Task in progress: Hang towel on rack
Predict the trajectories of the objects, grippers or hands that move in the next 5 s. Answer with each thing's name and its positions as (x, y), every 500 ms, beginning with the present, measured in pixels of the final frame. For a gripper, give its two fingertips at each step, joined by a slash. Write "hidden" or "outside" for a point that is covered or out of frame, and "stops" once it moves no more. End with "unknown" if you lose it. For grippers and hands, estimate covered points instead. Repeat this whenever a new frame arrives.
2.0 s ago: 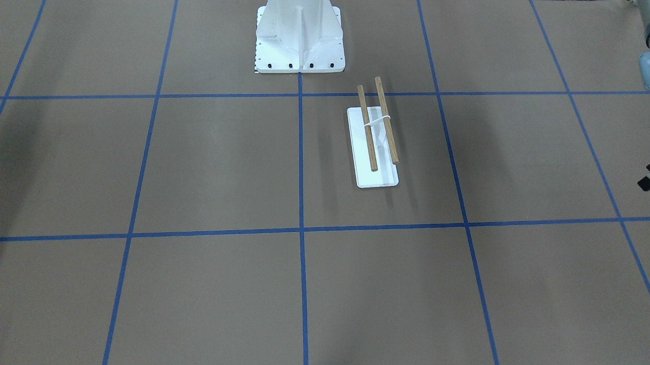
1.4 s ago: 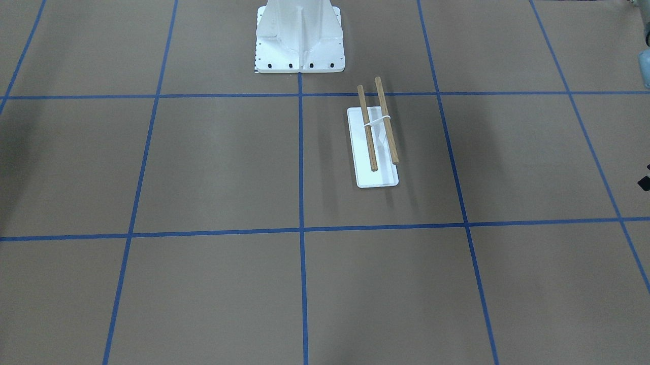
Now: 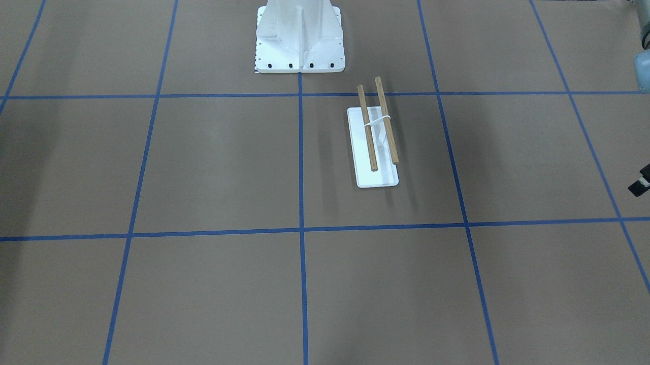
blue towel: hidden hidden (174, 177) (208, 173) (249, 167) (276, 163) (303, 158) (307, 151) (312, 145) (318, 138) (330, 134)
robot's left gripper: (624, 196)/(597, 201) (538, 198)/(516, 204) (471, 172)/(459, 183) (433, 146)/(434, 170) (383, 118)/(386, 148) (354, 96)/(358, 128) (343, 95)/(347, 126) (344, 97)/(348, 127) (343, 98)/(347, 127) (341, 101)/(344, 123) (340, 108)/(340, 109)
robot's right gripper: outside (16, 161)/(15, 161) (115, 137)/(115, 137) (176, 126)/(175, 126) (231, 119)/(230, 119) (275, 118)/(275, 118) (295, 112)/(295, 112) (305, 101)/(305, 101) (311, 93)/(310, 93) (314, 89)/(314, 89) (314, 89)/(314, 89)

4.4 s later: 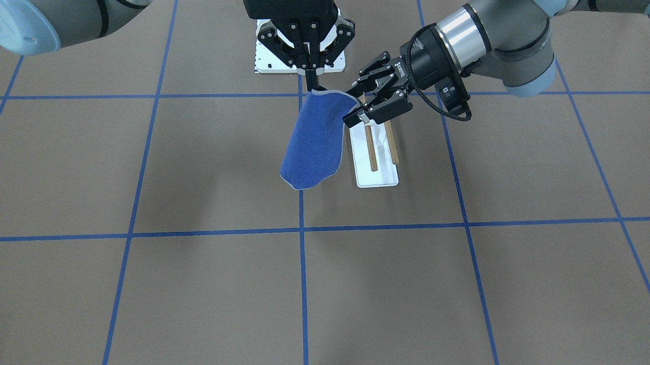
blue towel: (316, 139) (329, 135) (341, 130) (351, 127) (345, 125) (338, 124) (348, 122) (360, 120) (370, 121) (379, 127) (389, 138)
robot's left gripper: (341, 101)/(344, 123) (340, 107)/(340, 113) (345, 108)/(345, 108) (350, 107)/(350, 107) (349, 101)/(349, 101) (345, 96)/(345, 95) (358, 100)/(357, 99) (373, 100)/(373, 100) (392, 100)/(391, 99) (415, 114)/(415, 114) (423, 125)/(423, 125)
robot's right gripper: (314, 89)/(314, 89) (314, 89)/(314, 89) (314, 87)/(313, 87) (321, 80)/(284, 81) (294, 72)/(241, 76) (264, 84)/(212, 89) (244, 97)/(193, 101) (220, 109)/(168, 112) (179, 125)/(126, 126) (167, 130)/(113, 131) (168, 130)/(114, 130)

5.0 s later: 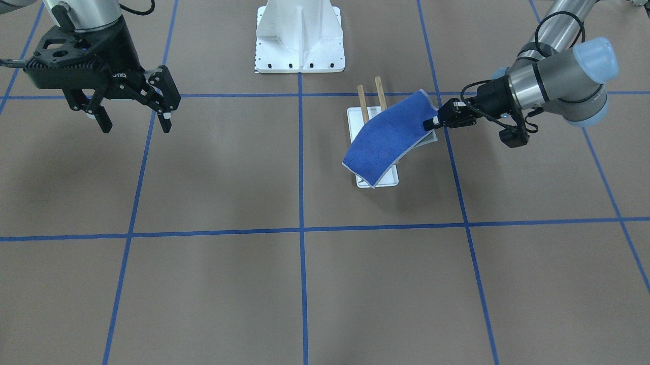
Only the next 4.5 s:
blue towel: (389, 138) (381, 144) (375, 148) stops
robot's left gripper: (423, 125)/(423, 125) (433, 132)/(425, 128) (449, 144)/(435, 134) (516, 187)/(503, 179) (600, 211)/(575, 205) outside/(636, 216) outside outside outside outside
robot's right gripper: (168, 130)/(114, 130) (169, 129)/(114, 130) (159, 131)/(104, 131) (110, 140)/(52, 139) (68, 155)/(10, 153) (9, 182)/outside outside outside outside outside

